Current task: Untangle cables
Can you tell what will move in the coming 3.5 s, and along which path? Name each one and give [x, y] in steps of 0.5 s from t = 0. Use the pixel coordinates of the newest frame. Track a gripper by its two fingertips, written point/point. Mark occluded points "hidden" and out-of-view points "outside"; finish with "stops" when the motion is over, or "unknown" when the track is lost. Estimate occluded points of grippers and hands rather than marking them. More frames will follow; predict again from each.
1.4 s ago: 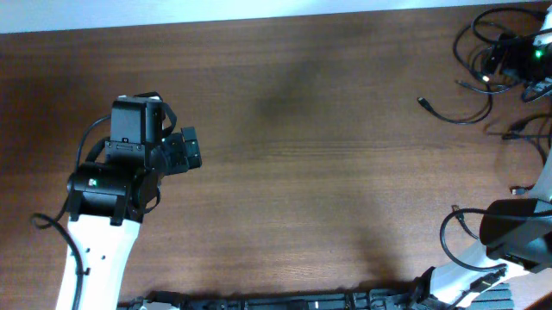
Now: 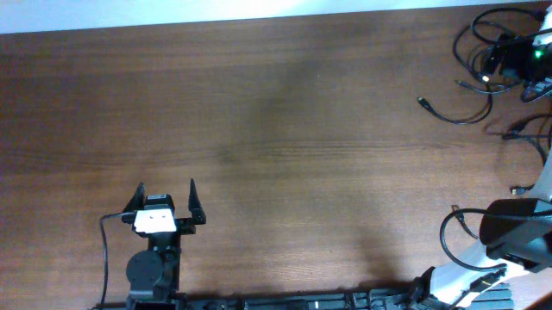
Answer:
robot's right gripper: [482, 65]/[530, 83] [482, 65]/[530, 83] [435, 58]/[480, 66] [398, 129]/[440, 129] [390, 167]/[431, 165] [392, 168]/[437, 164] stops

